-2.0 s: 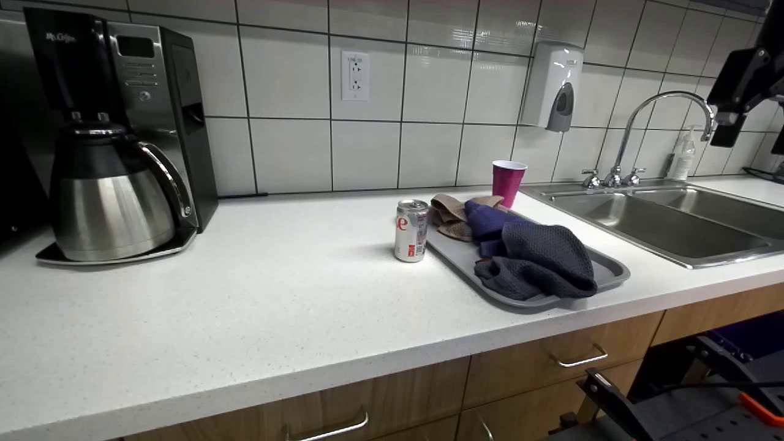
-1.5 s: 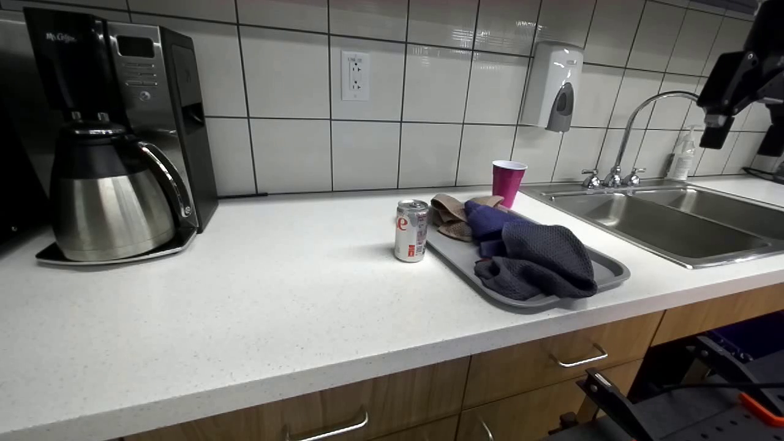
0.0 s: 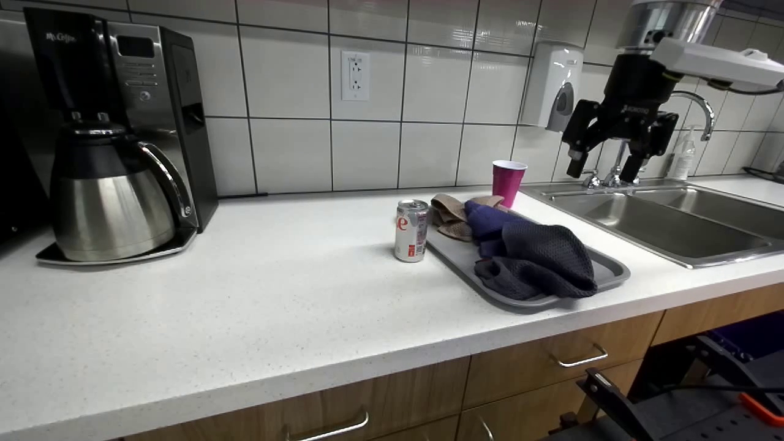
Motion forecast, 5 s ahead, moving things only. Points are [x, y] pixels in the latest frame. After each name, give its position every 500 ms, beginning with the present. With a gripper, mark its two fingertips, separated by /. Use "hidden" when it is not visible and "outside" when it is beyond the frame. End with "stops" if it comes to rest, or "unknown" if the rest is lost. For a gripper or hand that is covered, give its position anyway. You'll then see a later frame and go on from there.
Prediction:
dark grey towel: [537, 261] [537, 261] [537, 261] [537, 261] [537, 262] [533, 264] [530, 265] [528, 264] [527, 261] [524, 249] [513, 234]
gripper: [622, 180]/[576, 177] [606, 218]/[559, 217] [600, 247]/[552, 245] [585, 256]/[539, 256] [572, 264]/[526, 263] [562, 269]/[516, 267] [555, 272]/[513, 271] [539, 273]/[522, 272] [534, 267]/[526, 267] [538, 251]/[530, 250] [527, 225]/[519, 225]

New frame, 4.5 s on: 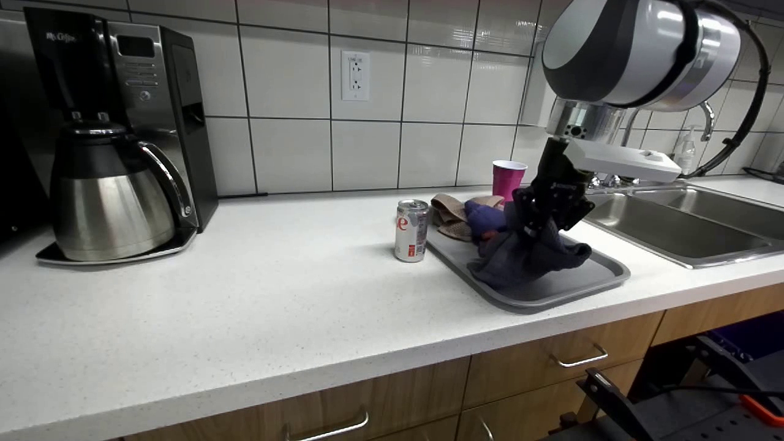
dark grey towel: [524, 249] [512, 232] [500, 216] [486, 202] [463, 194] [430, 185] [395, 190] [365, 208] [344, 230] [341, 256] [347, 282]
gripper: [538, 249]/[530, 249] [525, 224]/[518, 224] [511, 207]/[504, 208] [502, 192]/[494, 192] [481, 184]/[473, 184] [451, 174]/[443, 175] [417, 176]/[409, 177] [390, 193]/[381, 194] [367, 210]/[359, 212] [363, 236]/[355, 239] [371, 261]/[363, 264]

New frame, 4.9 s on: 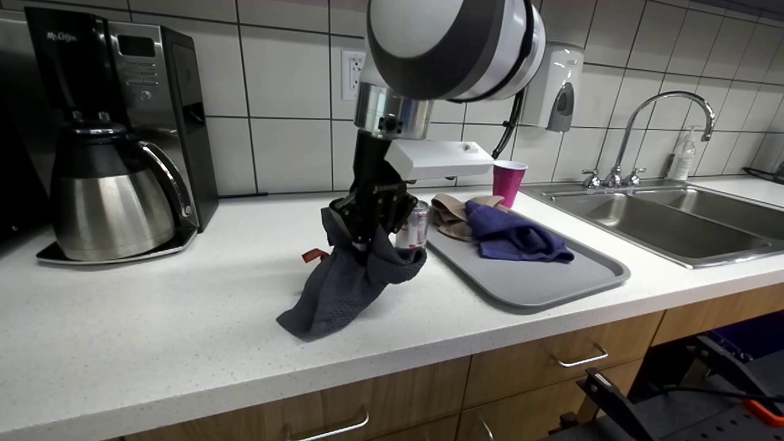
dark grey towel: [347, 281] [349, 290] [350, 295] stops
gripper: [370, 258]/[362, 261] [375, 272]/[368, 275] [387, 264]/[360, 274] [391, 245]/[348, 258] [388, 221]/[344, 232] [400, 197]/[356, 205] [427, 181]/[385, 187] [464, 170]/[421, 173] [503, 167]/[462, 171] [537, 170]/[504, 174] [558, 175]/[531, 179]

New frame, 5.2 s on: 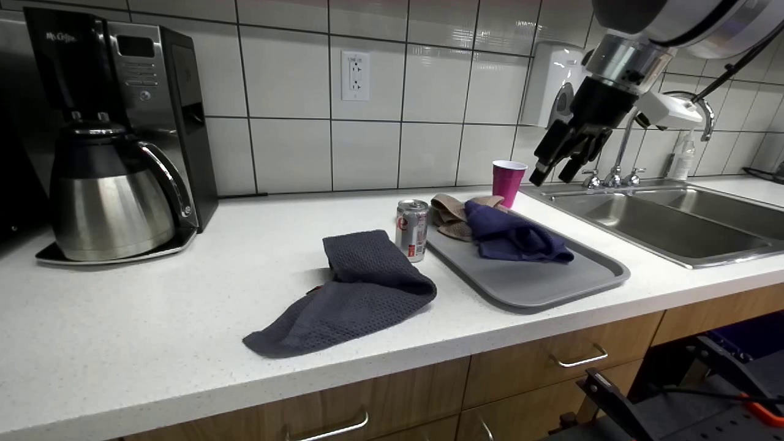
navy blue towel: [512, 235] [512, 235] [512, 235] [513, 236] [514, 237] [515, 237] [517, 237] [519, 236] [520, 229] [522, 221] [529, 208]
gripper: [561, 179]/[537, 184] [552, 194]/[530, 202] [535, 203]/[513, 215] [523, 214]/[501, 228] [519, 223]/[498, 238] [519, 230]/[501, 243] [514, 236]/[507, 241] [513, 234]/[510, 236] [516, 224]/[513, 225] [522, 209]/[519, 211] [532, 192]/[529, 193]

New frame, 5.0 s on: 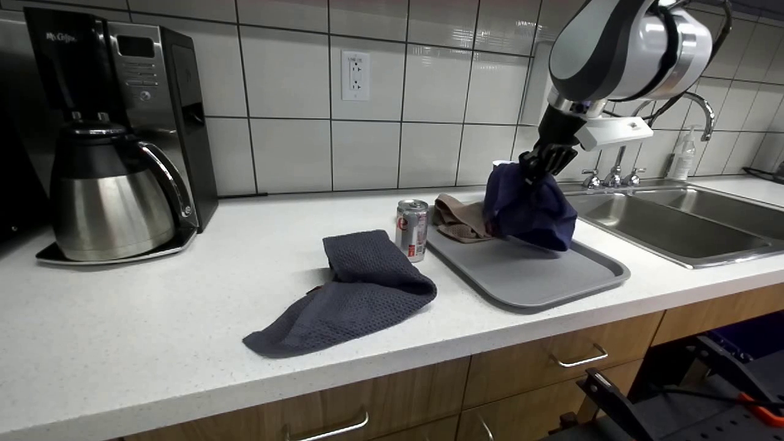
navy blue towel: [529, 208] [550, 194] [571, 195] [593, 196] [603, 203] [602, 212] [597, 220] [589, 225] stops
gripper: [532, 192]/[529, 193] [552, 181]/[548, 182] [579, 178]/[575, 179] [601, 180]/[597, 180] [608, 189]/[604, 190] [607, 198]/[602, 199] [602, 213]/[598, 213] [598, 223]/[590, 224] [605, 217]/[578, 219] [608, 211]/[575, 214] [604, 205]/[570, 207]

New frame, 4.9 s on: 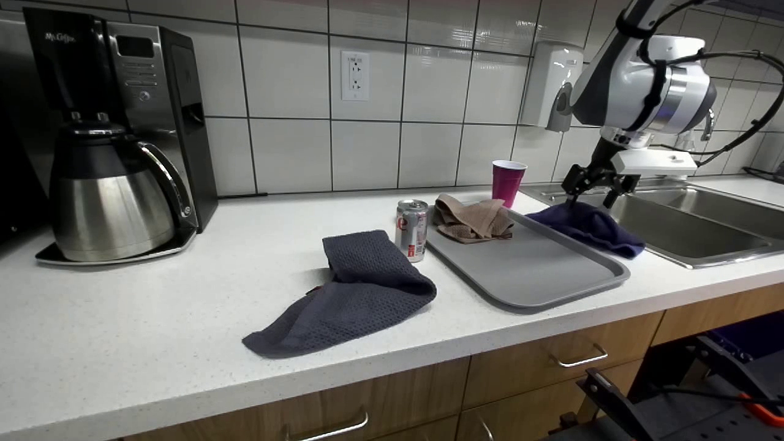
gripper: [605, 206]/[571, 208] [594, 203]/[558, 204] [575, 202]/[537, 199] [554, 200]/[515, 195] [533, 196]/[496, 189] [517, 202]/[480, 194] [509, 212]/[473, 204] [503, 220]/[468, 212] [492, 225]/[471, 220] [482, 223]/[479, 222] [482, 219]/[480, 218]

